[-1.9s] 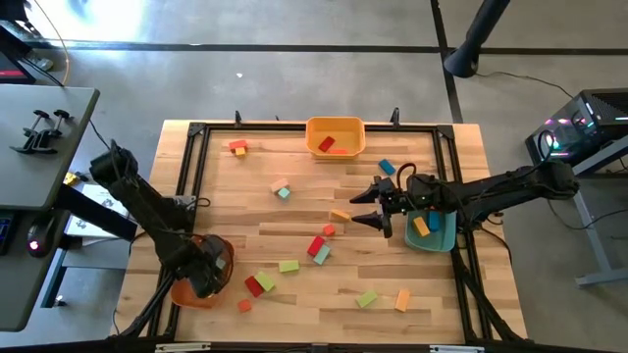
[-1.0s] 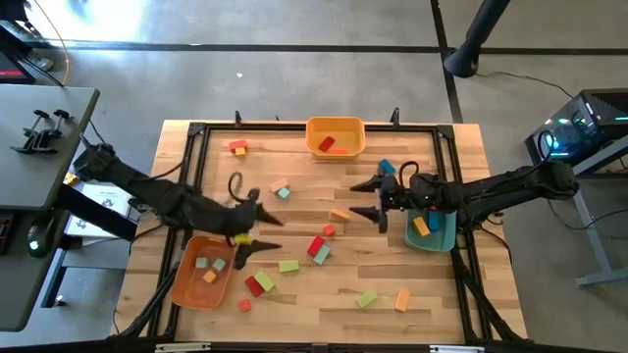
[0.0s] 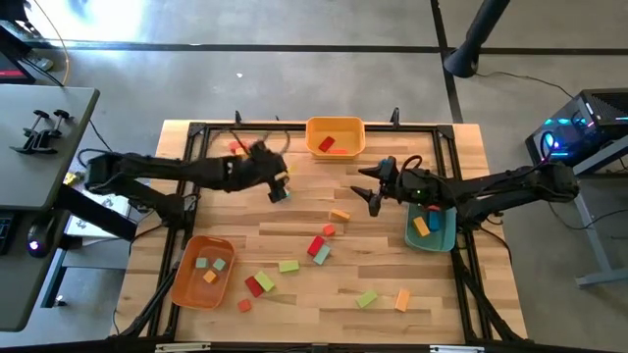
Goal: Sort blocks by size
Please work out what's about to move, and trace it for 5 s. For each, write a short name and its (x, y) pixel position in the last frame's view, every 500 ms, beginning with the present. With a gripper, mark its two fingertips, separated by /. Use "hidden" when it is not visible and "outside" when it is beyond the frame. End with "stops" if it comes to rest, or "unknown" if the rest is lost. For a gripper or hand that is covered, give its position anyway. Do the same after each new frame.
red rectangular block: (253, 285) hidden hidden hidden hidden (274, 244) (271, 235) (266, 224) (260, 218) (261, 220) (263, 223)
green rectangular block: (264, 281) (264, 281) (264, 281) hidden (280, 267) stops
robot's left gripper: (284, 160)/(290, 174) (286, 217)/(280, 232) (249, 270)/(256, 284) (244, 281)/(251, 294) (252, 241)/(258, 255) (255, 222)/(263, 234) (265, 225)/(272, 238) (252, 204)/(260, 216) (253, 209)/(261, 220) (256, 212)/(263, 224) (268, 214)/(274, 227)
robot's right gripper: (351, 187)/(358, 171) (350, 196)/(354, 180) (349, 201)/(351, 182) (348, 198)/(350, 179) stops

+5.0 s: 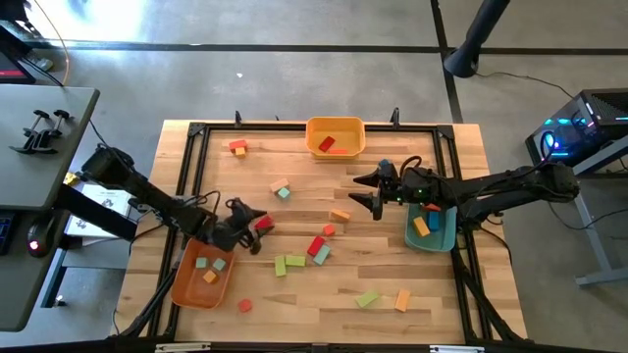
red rectangular block: (263, 223) (263, 224) (264, 225) (264, 226) (264, 226) (266, 227) (269, 226) (274, 223) (280, 221) (309, 176) (333, 140)
small teal cube: (201, 263) (200, 261) (205, 255) (208, 252) (211, 251) (214, 250) stops
small teal cube: (219, 264) (219, 263) (221, 258) (223, 256) (225, 255) stops
small orange cube: (209, 277) (209, 275) (213, 267) (215, 261) (217, 261) stops
robot's left gripper: (268, 214)/(274, 227) (263, 217)/(270, 228) (264, 218)/(270, 229) (267, 220)/(273, 231) (267, 217)/(274, 229) (273, 220)/(279, 232) (275, 216)/(280, 229) (262, 220)/(265, 232) (282, 221)/(283, 226) (320, 152)/(322, 157) (329, 138)/(331, 143)
robot's right gripper: (349, 195)/(353, 181) (349, 195)/(353, 181) (349, 196)/(353, 182) (349, 199)/(352, 185) (349, 199)/(352, 185) (349, 199)/(352, 185) (349, 197)/(353, 183) (349, 197)/(353, 183) (353, 192)/(357, 177) (362, 180)/(370, 165) (363, 187)/(371, 171)

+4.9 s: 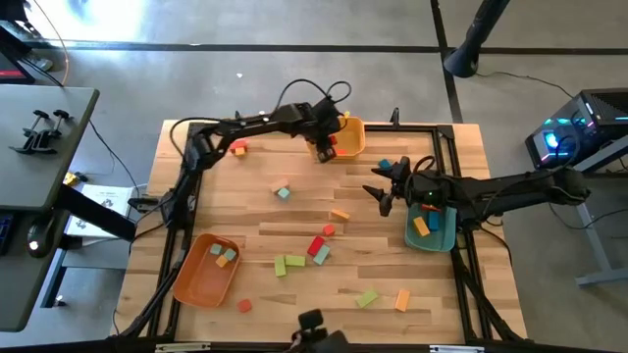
robot's left gripper: (326, 140)/(328, 144) (331, 132)/(334, 141) (340, 114)/(343, 124) (332, 146)/(335, 157) (268, 151)/(277, 157) (242, 152)/(252, 155) (232, 153)/(242, 155) (232, 156)/(243, 157) (234, 157)/(246, 156) (231, 153)/(243, 153) (233, 153)/(238, 153)
robot's right gripper: (363, 186)/(371, 171) (363, 190)/(370, 175) (362, 192)/(370, 177) (362, 198)/(369, 183) (353, 194)/(362, 178) (350, 190)/(359, 176) (349, 190)/(358, 175) (348, 195)/(356, 181) (348, 199)/(356, 184) stops

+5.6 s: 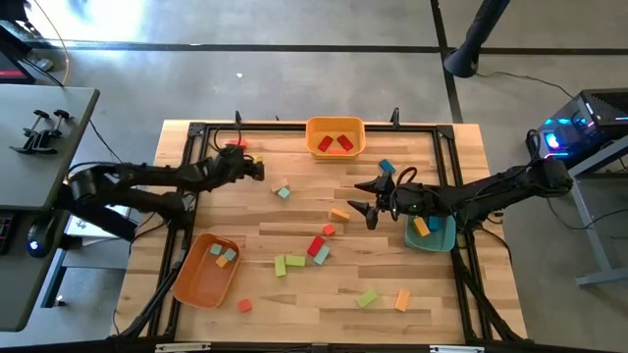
dark orange plastic bin: (206, 271) (206, 271) (206, 271) (206, 271) (206, 271) (205, 268) (205, 263) (207, 256) (208, 250) stops
small orange cube: (222, 261) (222, 261) (222, 261) (222, 261) (222, 261) hidden hidden hidden hidden hidden (211, 245)
small yellow-orange cube: hidden hidden (279, 253) hidden hidden hidden hidden hidden hidden hidden (220, 239)
robot's left gripper: (255, 161)/(260, 162) (283, 216)/(281, 224) (277, 249)/(276, 257) (205, 269)/(211, 272) (207, 262)/(217, 267) (200, 238)/(211, 242) (204, 234)/(214, 237) (207, 227)/(216, 227) (201, 214)/(210, 215) (231, 203)/(239, 207) (264, 194)/(273, 200)

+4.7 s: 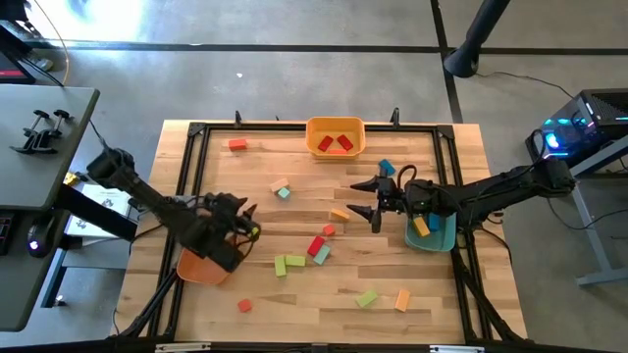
blue rectangular block: (387, 167) (387, 167) (387, 167) (387, 167) (379, 174) (356, 196) (349, 205) (348, 206) (347, 207) stops
robot's left gripper: (249, 198)/(256, 203) (288, 195)/(295, 203) (312, 197)/(316, 206) (315, 197)/(320, 206) (317, 195)/(321, 205) (326, 198)/(327, 210) (345, 201)/(343, 215) (351, 201)/(349, 211) (349, 203)/(347, 210) (351, 205)/(348, 216) (351, 213)/(349, 218)
robot's right gripper: (347, 205)/(350, 188) (352, 185)/(361, 171) (387, 173)/(401, 163) (383, 171)/(395, 162) (381, 178)/(386, 174) (351, 205)/(351, 198) (347, 212)/(346, 205) (346, 211)/(345, 204) (345, 212)/(345, 207) stops

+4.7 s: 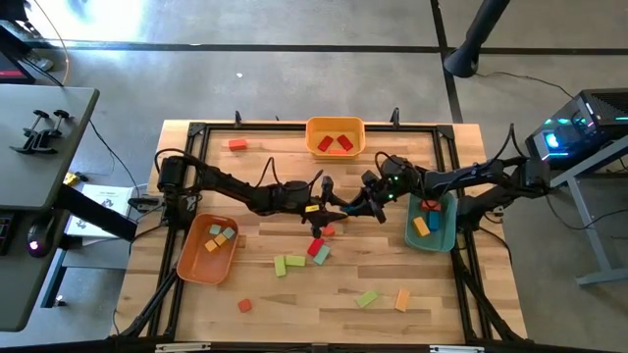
blue rectangular block: (348, 209) (346, 204) (333, 166) hidden hidden hidden hidden (318, 139) stops
red rectangular block: (316, 245) (316, 245) (316, 245) (316, 245) (316, 245) (316, 245) (316, 245) (316, 245) (316, 245) (312, 243) (309, 233)
robot's left gripper: (351, 207)/(348, 216) (350, 216)/(349, 218) (333, 160)/(333, 161) (318, 128)/(319, 130) (320, 127)/(322, 132) (326, 146)/(327, 152) (326, 184)/(327, 189) (312, 195)/(312, 199) (281, 180)/(283, 184) stops
robot's right gripper: (347, 213)/(346, 208) (345, 214)/(344, 208) (350, 176)/(354, 168) (353, 172)/(360, 163) (354, 173)/(360, 163) (355, 177)/(361, 167) (350, 209)/(352, 196) (344, 248)/(340, 233) (318, 250)/(311, 237) (316, 248)/(309, 237) (309, 225)/(307, 215)

